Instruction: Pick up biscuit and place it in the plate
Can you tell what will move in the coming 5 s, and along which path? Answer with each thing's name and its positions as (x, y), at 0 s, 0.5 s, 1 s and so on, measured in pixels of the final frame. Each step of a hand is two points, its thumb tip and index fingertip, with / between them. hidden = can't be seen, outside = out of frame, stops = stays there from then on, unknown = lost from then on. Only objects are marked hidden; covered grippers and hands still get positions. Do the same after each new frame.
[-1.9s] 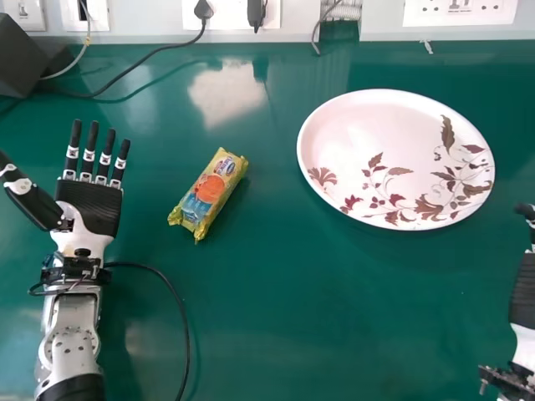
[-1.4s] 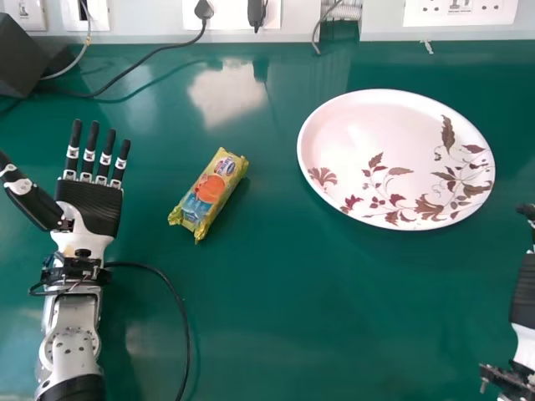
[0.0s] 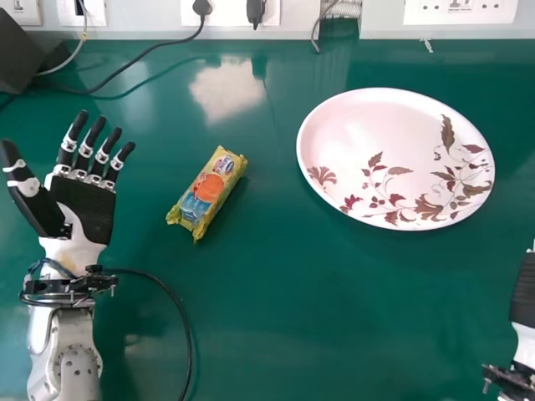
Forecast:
left robot hand: (6, 142)/(84, 113) (5, 137)/(79, 103) (4, 131)/(74, 93) (39, 143)/(74, 88) (76, 154)/(80, 86) (127, 160)/(107, 94) (157, 158)/(129, 97) (174, 166)/(137, 104) (187, 168)/(146, 112) (198, 167)/(154, 118) (206, 177)/(162, 130)

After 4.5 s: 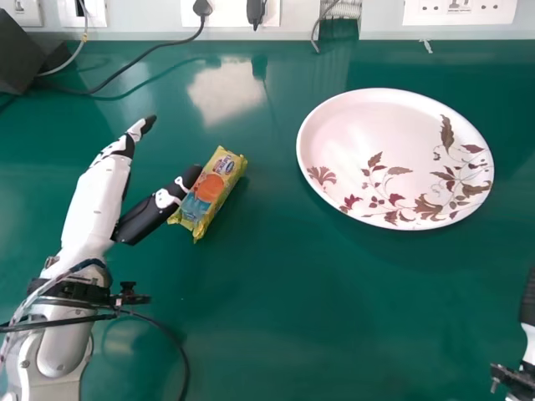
left robot hand: (198, 167)/(154, 118) (206, 177)/(162, 130) (215, 181)/(173, 136) (223, 188)/(181, 145) (225, 196)/(184, 154) (223, 200)/(184, 159) (229, 198)/(191, 156) (229, 203)/(194, 161) (225, 209)/(190, 168) (216, 216)/(185, 172) (215, 216)/(186, 171)

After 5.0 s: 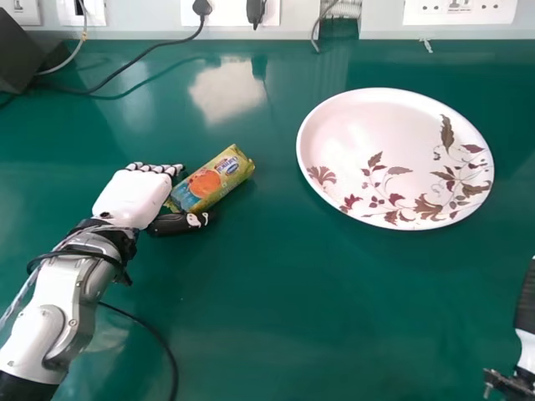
yellow biscuit packet: (208, 185) (213, 183) (222, 180) (219, 178) stops
left robot hand: (215, 216)/(186, 171) (219, 216)/(192, 168) (231, 216)/(206, 166) (229, 215)/(202, 168) (226, 211)/(199, 169) (222, 200)/(198, 168) (220, 195)/(197, 167) stops

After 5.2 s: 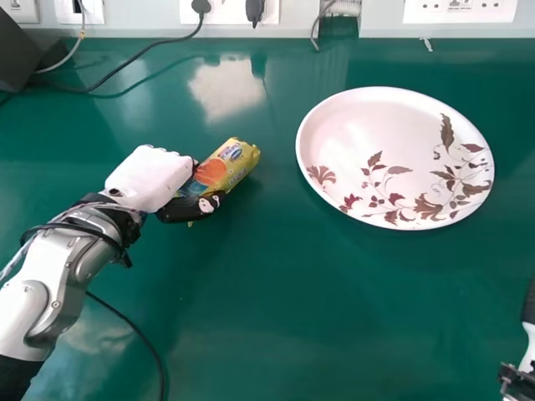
yellow biscuit packet: (215, 178) (215, 165) (219, 158) (227, 148) (235, 138) (252, 129) (268, 119) (286, 110) (303, 105) (329, 105) (355, 104)
left robot hand: (223, 194)/(197, 167) (222, 181)/(196, 153) (227, 176)/(199, 146) (236, 168)/(208, 136) (245, 160)/(217, 126) (261, 152)/(232, 115) (277, 144)/(247, 105) (295, 134)/(265, 95) (311, 129)/(282, 90) (335, 131)/(308, 90) (361, 131)/(335, 89)

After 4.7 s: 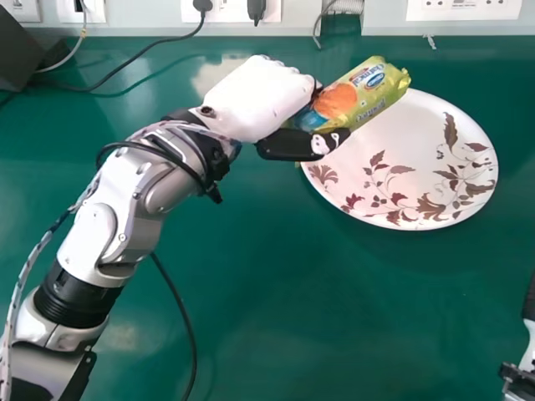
yellow biscuit packet: (342, 105) (364, 103) (393, 100) (402, 102) (408, 109) (410, 120) (407, 133) (399, 150) (398, 153) (400, 153) (403, 154)
left robot hand: (348, 132)/(321, 90) (369, 130)/(344, 89) (397, 127)/(371, 86) (407, 127)/(383, 88) (411, 132)/(390, 95) (411, 142)/(391, 107) (407, 153)/(388, 121) (400, 169)/(383, 139) (399, 172)/(383, 142) (401, 172)/(386, 143) (403, 173)/(389, 143)

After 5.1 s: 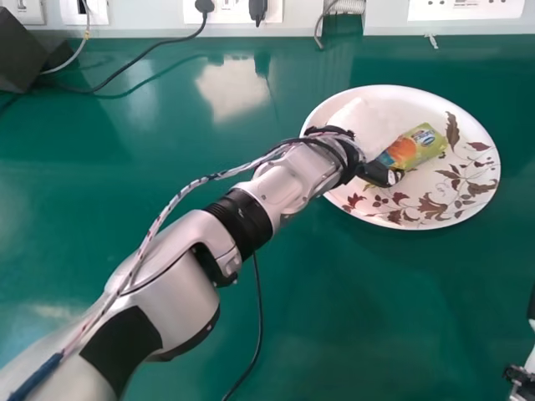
left robot hand: (403, 173)/(390, 144) (404, 172)/(390, 143) (403, 173)/(390, 143) (403, 174)/(390, 144) (403, 187)/(393, 145) (404, 189)/(393, 145) (404, 190)/(393, 144) (403, 190)/(393, 143) (402, 187)/(390, 141) (398, 184)/(381, 136) (387, 184)/(369, 134)

